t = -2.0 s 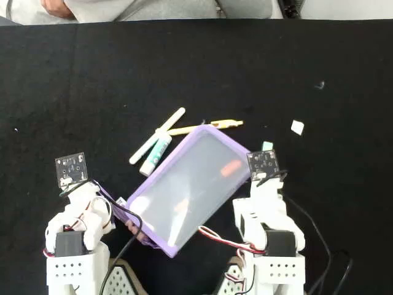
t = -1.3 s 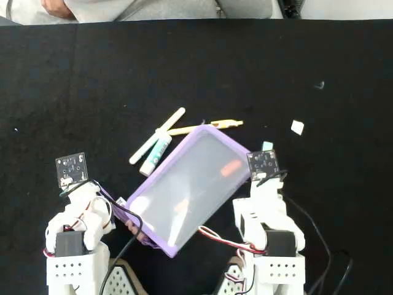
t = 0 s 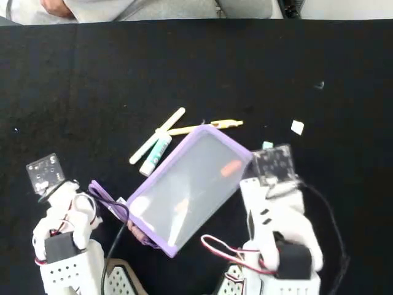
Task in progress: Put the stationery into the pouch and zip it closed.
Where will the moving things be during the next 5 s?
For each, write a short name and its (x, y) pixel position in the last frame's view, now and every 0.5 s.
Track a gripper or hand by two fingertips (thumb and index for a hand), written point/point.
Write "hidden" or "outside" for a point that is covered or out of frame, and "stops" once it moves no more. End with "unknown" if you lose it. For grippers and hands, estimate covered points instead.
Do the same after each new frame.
left gripper: (70, 200)/(75, 199) (69, 197)/(74, 196) (56, 198)/(61, 197) outside outside outside outside outside outside outside outside
right gripper: (255, 165)/(262, 164) (263, 151)/(270, 151) (276, 131)/(286, 131) (228, 159)/(235, 155) (179, 187)/(185, 179) (130, 215)/(134, 203) (118, 218)/(123, 201) (109, 215)/(115, 197) (111, 191)/(121, 174) (133, 136)/(149, 125) (118, 158)/(133, 144)

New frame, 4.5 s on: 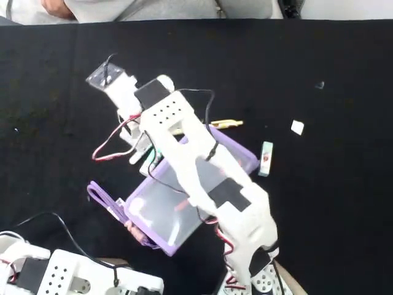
purple mesh zipper pouch: (190, 189) (190, 189) (190, 189) (190, 189) (190, 189) (190, 189) (189, 188) (187, 185) (181, 167) (185, 127) (184, 128)
white and teal glue stick: (156, 155) (156, 155) (156, 155) (156, 155) (156, 155) (156, 155) (156, 155) (154, 152) (144, 140) (147, 136) (147, 136)
cream marker pen: (157, 136) (157, 136) (157, 136) (157, 136) (157, 136) (157, 136) (157, 136) (157, 135) (154, 129) stops
right gripper: (133, 136)/(149, 125) (118, 158)/(133, 144) (103, 179)/(117, 164) (91, 198)/(103, 180) (89, 202)/(99, 184) (95, 194)/(103, 185) (97, 187)/(100, 183) (94, 162)/(98, 157) (89, 96)/(95, 91) (121, 49)/(128, 44) (134, 38)/(143, 33)

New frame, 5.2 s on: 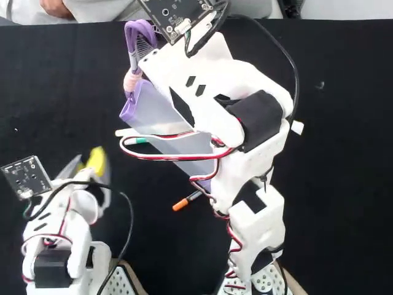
purple mesh zipper pouch: (183, 128) (183, 127) (183, 127) (176, 125) (169, 124) (164, 126) (161, 135) (146, 157) (148, 151) stops
left gripper: (81, 154)/(100, 147) (107, 141)/(130, 134) (133, 128)/(161, 121) (126, 125)/(151, 116) (119, 121)/(142, 111) (118, 120)/(139, 112) (126, 122)/(145, 121) (128, 116)/(144, 119) (125, 114)/(140, 117) (124, 113)/(138, 116) (126, 105)/(138, 109)
right gripper: (139, 34)/(149, 28) (138, 31)/(150, 25) (137, 28)/(151, 21) (150, 20)/(163, 15) (164, 12)/(175, 9) (172, 7)/(182, 5) outside outside outside outside (298, 5)/(305, 4)

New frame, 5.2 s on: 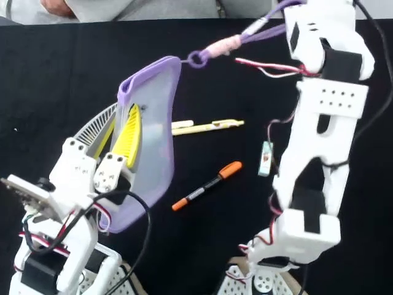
purple mesh zipper pouch: (146, 146) (144, 146) (146, 140) (154, 120) (164, 127) (174, 135) (171, 130) (168, 129) (172, 135) (172, 136) (178, 129)
left gripper: (125, 100)/(136, 104) (127, 98)/(138, 102) (127, 95)/(138, 98) (131, 89)/(145, 91) (145, 104)/(159, 109) (159, 119)/(174, 126) (159, 120)/(173, 129) (159, 120)/(172, 129) (179, 134)/(185, 145) (183, 139)/(190, 149) (186, 134)/(192, 146)
right gripper: (297, 2)/(305, 1) (222, 10)/(232, 6) (209, 47)/(257, 32) (252, 47)/(307, 31) (254, 54)/(305, 18) (256, 61)/(303, 5) (261, 73)/(297, 8) (241, 88)/(255, 23) (224, 99)/(222, 39) (237, 93)/(241, 32) (282, 47)/(297, 13)

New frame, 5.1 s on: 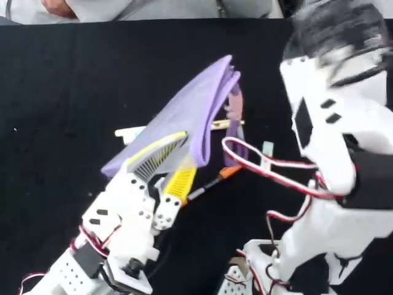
purple mesh zipper pouch: (179, 127) (166, 124) (167, 127) (168, 131) (168, 134) (166, 135) (168, 140) (162, 140) (166, 138) (172, 138) (181, 142)
left gripper: (187, 133)/(192, 145) (168, 140)/(177, 149) (175, 141)/(184, 151) (182, 141)/(191, 152) (191, 143)/(199, 155) (197, 145)/(203, 157) (186, 141)/(202, 160) (171, 130)/(195, 158) (179, 142)/(192, 159) (187, 151)/(195, 163) (197, 156)/(204, 171)
right gripper: (293, 36)/(310, 9) (235, 23)/(270, 52) (219, 39)/(252, 62) (204, 55)/(234, 73) (197, 67)/(224, 76) (200, 72)/(220, 76) (214, 70)/(228, 80) (224, 68)/(238, 78) (232, 80)/(253, 42) (242, 97)/(259, 36) (255, 121)/(250, 75)
human hand: (71, 10)/(72, 18) (71, 10)/(72, 18) (71, 10)/(72, 18) (71, 10)/(72, 18) (71, 10)/(72, 18) (71, 10)/(72, 18) (71, 10)/(72, 18) (71, 10)/(72, 18) (71, 10)/(72, 18) (72, 10)/(74, 21) (74, 8)/(79, 27)

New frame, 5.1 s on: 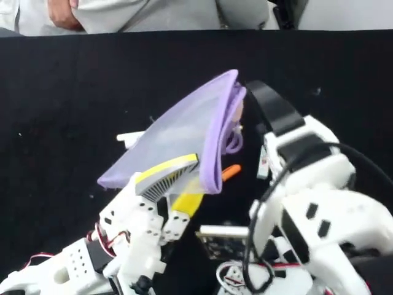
purple mesh zipper pouch: (182, 143) (194, 152) (203, 161) (203, 162) (204, 163) (205, 156) (216, 139) (230, 133) (238, 129) (248, 114) (243, 108)
left gripper: (198, 157)/(206, 172) (211, 162)/(217, 177) (224, 171)/(228, 184) (224, 173)/(228, 187) (225, 174)/(228, 187) (216, 168)/(227, 185) (206, 158)/(225, 180) (209, 152)/(223, 177) (182, 131)/(201, 154) (124, 105)/(150, 112) (85, 96)/(108, 96)
right gripper: (258, 126)/(249, 83) (283, 136)/(283, 93) (282, 149)/(284, 108) (266, 140)/(263, 122) (264, 136)/(263, 125) (265, 136)/(264, 129) (269, 141)/(268, 134) (274, 145)/(273, 138) (281, 137)/(280, 131) (290, 125)/(290, 119) (289, 124)/(290, 117)
human hand: (75, 7)/(80, 29) (77, 8)/(83, 30) (74, 14)/(81, 35) (76, 19)/(82, 41) (76, 19)/(82, 41) (74, 14)/(81, 35) (72, 8)/(77, 24) (72, 10)/(75, 18) stops

